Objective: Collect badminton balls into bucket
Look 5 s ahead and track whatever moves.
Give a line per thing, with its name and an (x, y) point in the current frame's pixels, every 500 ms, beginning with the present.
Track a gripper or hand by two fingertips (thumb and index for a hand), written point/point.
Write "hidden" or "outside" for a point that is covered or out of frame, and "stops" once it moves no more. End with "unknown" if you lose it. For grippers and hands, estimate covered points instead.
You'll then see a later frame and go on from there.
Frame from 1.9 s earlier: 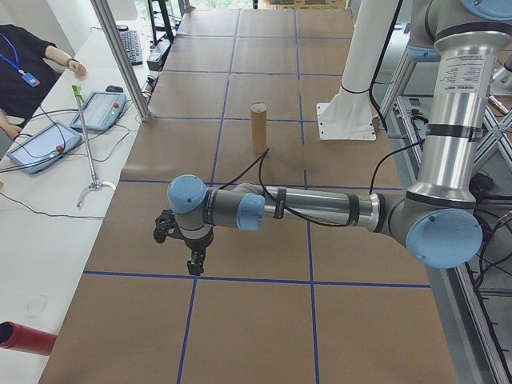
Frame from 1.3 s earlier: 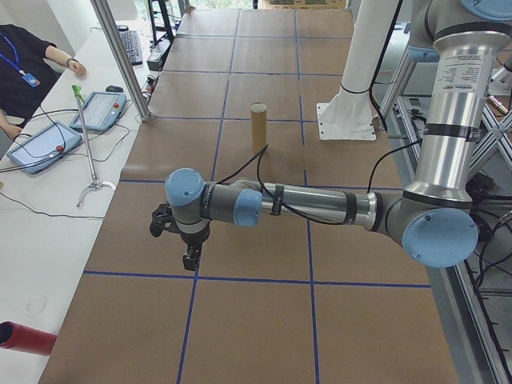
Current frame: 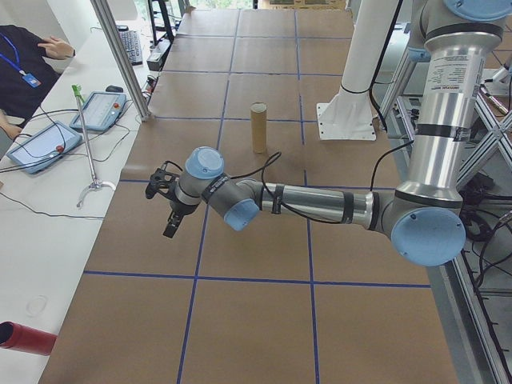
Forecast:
white shuttlecock: hidden hidden hidden (226, 202) (226, 202) (226, 202) hidden hidden hidden (228, 151) (236, 122)
black robot gripper: (167, 237)/(170, 234) (201, 225)/(204, 221) (227, 215)/(230, 211) (232, 212)/(234, 207) (234, 212)/(236, 206) (234, 211)/(235, 207) (234, 210)/(235, 206) (233, 204)/(235, 201) (231, 178)/(233, 175) (229, 151)/(231, 149) (235, 117)/(238, 114)
human hand on the right: (49, 42)/(43, 39) (67, 48)/(67, 48) (82, 55)/(85, 56) (88, 63)/(93, 65) (92, 64)/(98, 66) (95, 61)/(100, 63) stops

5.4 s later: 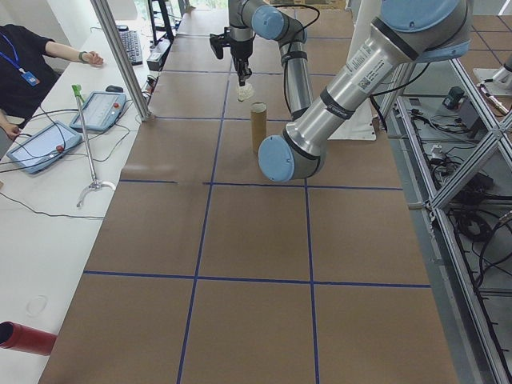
white shuttlecock: (245, 92) (253, 93) (259, 96) (258, 103) hidden hidden hidden (258, 106) stops
black robot gripper: (242, 86)/(245, 83) (250, 87)/(253, 84) (256, 89)/(259, 86) (258, 93)/(259, 89) (242, 113)/(243, 109) (214, 145)/(216, 141) (197, 209)/(200, 205) (200, 275)/(202, 271) (211, 298)/(214, 294) (209, 295)/(211, 291) (208, 293)/(210, 289)
human hand on the left: (21, 129)/(18, 136) (20, 130)/(17, 138) (19, 131)/(15, 139) (17, 132)/(15, 140) (17, 132)/(15, 140) (19, 131)/(16, 139) (19, 131)/(17, 139) (20, 131)/(17, 139) (21, 116)/(20, 125) (20, 66)/(26, 76) (17, 45)/(26, 55)
human hand on the right: (96, 63)/(102, 63) (96, 63)/(102, 63) (96, 63)/(103, 63) (96, 63)/(103, 62) (96, 62)/(103, 61) (96, 62)/(103, 61) (96, 62)/(102, 62) (95, 63)/(103, 62) (83, 60)/(88, 60) (40, 53)/(34, 56) (18, 48)/(8, 53)

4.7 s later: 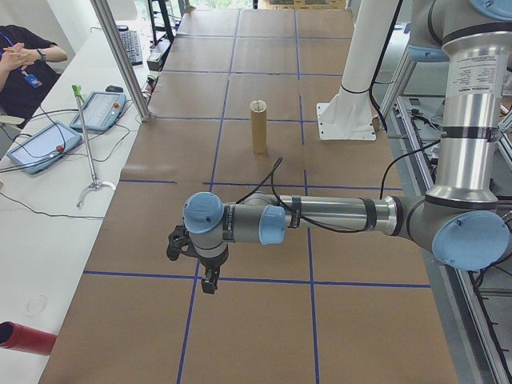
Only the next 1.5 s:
human hand on the left: (19, 45)/(28, 55) (15, 45)/(24, 55) (11, 46)/(21, 55) (35, 72)/(48, 76)
human hand on the right: (21, 50)/(10, 54) (16, 46)/(6, 52) (11, 42)/(2, 50) (43, 72)/(34, 80)

